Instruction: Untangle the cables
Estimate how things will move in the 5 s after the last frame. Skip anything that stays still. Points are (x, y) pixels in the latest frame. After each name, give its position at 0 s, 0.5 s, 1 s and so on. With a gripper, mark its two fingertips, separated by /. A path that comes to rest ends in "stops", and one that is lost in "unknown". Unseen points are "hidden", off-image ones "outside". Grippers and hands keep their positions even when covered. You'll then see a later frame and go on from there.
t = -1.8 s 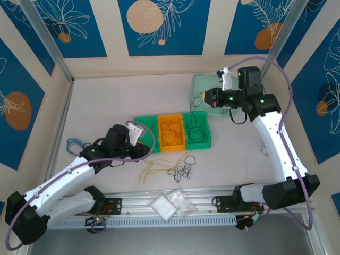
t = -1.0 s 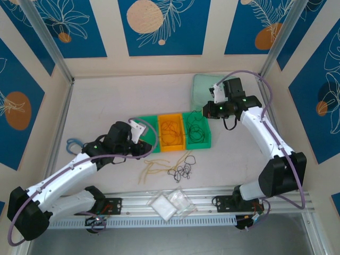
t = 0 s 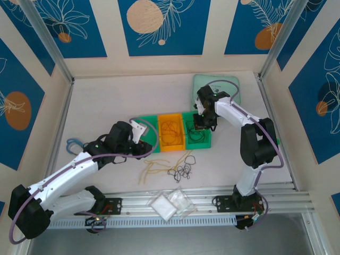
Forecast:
black cable: (177, 173) (177, 173) (177, 173) (177, 173) (177, 173) (177, 173) (177, 173) (177, 173) (177, 172) (177, 170) (176, 165)
robot's left gripper: (145, 144)/(151, 147) (147, 145)/(152, 148) (166, 166)/(168, 168) (178, 174)/(180, 176) (178, 174)/(180, 175) (175, 170)/(179, 173) (175, 174)/(179, 177) (176, 178)/(179, 180) (178, 178)/(178, 178) (181, 165)/(181, 165) (177, 158)/(177, 159)
robot's right gripper: (198, 130)/(200, 129) (199, 125)/(204, 124) (190, 162)/(194, 162) (191, 168)/(195, 168) (192, 167)/(196, 167) (192, 168)/(197, 168) (193, 167)/(198, 168) (193, 166)/(197, 167) (192, 166)/(197, 167) (189, 164)/(193, 164) (188, 159)/(192, 160)

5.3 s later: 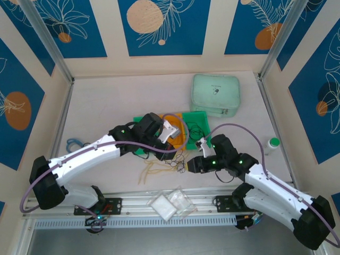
black cable: (174, 161) (174, 160) (176, 155) (141, 144) (148, 141) (155, 138) (176, 129) (191, 127) (196, 133) hidden hidden
black cable: (182, 164) (182, 163) (185, 162) (208, 157) (214, 151) (220, 145) (219, 145) (218, 144) (218, 143) (215, 144) (212, 145)
black cable: (180, 166) (180, 165) (183, 163) (206, 159) (215, 155) (223, 152) (219, 153) (218, 153) (217, 152) (214, 153) (211, 154)
robot's left gripper: (176, 154)/(176, 155) (177, 153)/(177, 153) (171, 146)/(171, 146) (145, 138)/(145, 138) (143, 139)/(143, 139) (152, 138)/(152, 138) (175, 124)/(175, 124) (190, 117)/(191, 117) (195, 124)/(198, 125) (196, 134)/(199, 138) (201, 141)/(203, 147)
robot's right gripper: (186, 167)/(190, 166) (184, 165)/(189, 164) (191, 163)/(191, 163) (212, 148)/(212, 148) (219, 142)/(219, 142) (227, 142)/(227, 142) (225, 144)/(225, 144) (223, 143)/(223, 143) (223, 142)/(223, 142) (219, 140)/(219, 140) (216, 143)/(216, 143)

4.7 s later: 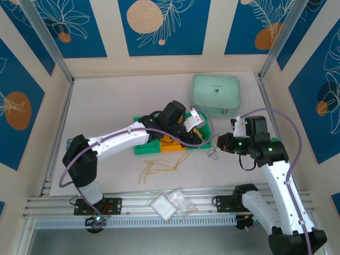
black cable: (214, 145) (211, 146) (210, 147) (217, 143) (222, 137) (226, 128) (218, 127) (209, 128) (204, 130) (201, 131) (199, 131)
black cable: (212, 154) (210, 155) (208, 154) (197, 154) (187, 150) (175, 138) (182, 133) (191, 130) (195, 130) (195, 132) (195, 134)
robot's left gripper: (201, 138)/(203, 143) (200, 142)/(202, 148) (201, 145)/(202, 147) (200, 147)/(200, 148) (191, 152)/(191, 152) (169, 138)/(169, 138) (172, 130)/(172, 131) (192, 119)/(192, 119) (194, 119)/(194, 119) (193, 120)/(196, 122) (188, 116)/(192, 118)
robot's right gripper: (218, 142)/(218, 142) (215, 144)/(215, 144) (213, 144)/(213, 144) (221, 141)/(221, 141) (235, 131)/(235, 131) (243, 125)/(243, 126) (233, 122)/(233, 123) (213, 123)/(213, 123) (209, 121)/(209, 121) (207, 120)/(207, 120) (206, 121)/(207, 121)

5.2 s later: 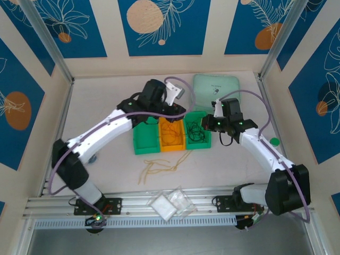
yellow cable: (151, 167) (151, 167) (151, 167) (151, 167) (151, 167) (151, 167) (151, 167) (150, 164) (147, 158) (150, 151) (155, 145)
yellow cable: (153, 167) (153, 167) (153, 167) (153, 167) (153, 167) (153, 167) (153, 167) (152, 164) (150, 157) (152, 150) (158, 141)
robot's left gripper: (181, 110)/(185, 113) (154, 131)/(159, 133) (147, 142)/(149, 142) (143, 156)/(144, 157) (139, 172)/(142, 173) (140, 174)/(144, 174) (140, 174)/(143, 174) (142, 174)/(142, 174) (140, 163)/(140, 163) (143, 157)/(143, 157) (146, 155)/(146, 155)
robot's right gripper: (203, 123)/(203, 123) (199, 118)/(199, 118) (196, 120)/(202, 119) (190, 141)/(195, 139) (184, 154)/(189, 152) (184, 154)/(188, 152) (183, 153)/(188, 151) (183, 153)/(188, 151) (180, 151)/(184, 150) (172, 150)/(175, 147) (168, 147)/(171, 144)

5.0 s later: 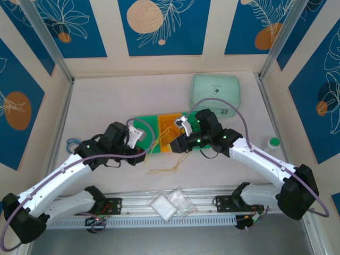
yellow cable: (158, 141) (155, 148) (156, 149) (159, 149) (159, 149) (161, 147) (162, 146) stops
robot's left gripper: (146, 155)/(146, 155) (147, 153)/(147, 153) (150, 152)/(150, 152) (152, 152)/(152, 153) (152, 154)/(152, 154) (153, 154)/(153, 154) (154, 153)/(154, 153) (154, 152)/(154, 152) stops
robot's right gripper: (168, 146)/(171, 144) (172, 140)/(175, 137) (170, 141)/(172, 137) (171, 135)/(173, 132) (170, 137)/(171, 133) (169, 138)/(168, 135) (169, 139)/(168, 136) (168, 141)/(167, 138) (166, 142)/(165, 139) (165, 149)/(163, 145) (164, 147)/(164, 147)

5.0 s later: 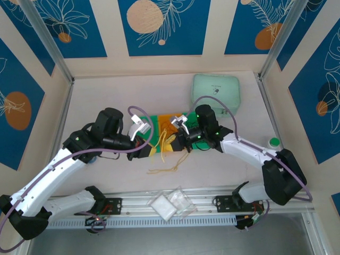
yellow cable: (161, 141) (159, 142) (159, 142) (160, 142) (158, 139) (156, 134) (150, 129) (144, 130) (144, 135) stops
yellow cable: (163, 144) (163, 142) (163, 142) (163, 142) (162, 143) (163, 152) (173, 145) (188, 126) (187, 128) (178, 129) (171, 129)
robot's left gripper: (155, 150)/(155, 150) (153, 149)/(153, 149) (153, 148)/(153, 148) (154, 146)/(155, 146) (154, 143)/(154, 143) (154, 139)/(154, 140) (145, 132)/(145, 132) (137, 131)/(140, 132) (138, 131)/(142, 132) (139, 132)/(144, 133) (128, 130)/(134, 131)
robot's right gripper: (164, 147)/(164, 147) (166, 147)/(166, 146) (172, 144)/(172, 144) (171, 140)/(171, 140) (166, 144)/(166, 144) (165, 156)/(165, 156) (174, 150)/(174, 149) (194, 131)/(194, 131) (194, 133)/(194, 133) (192, 134)/(192, 134) (168, 136)/(168, 136)

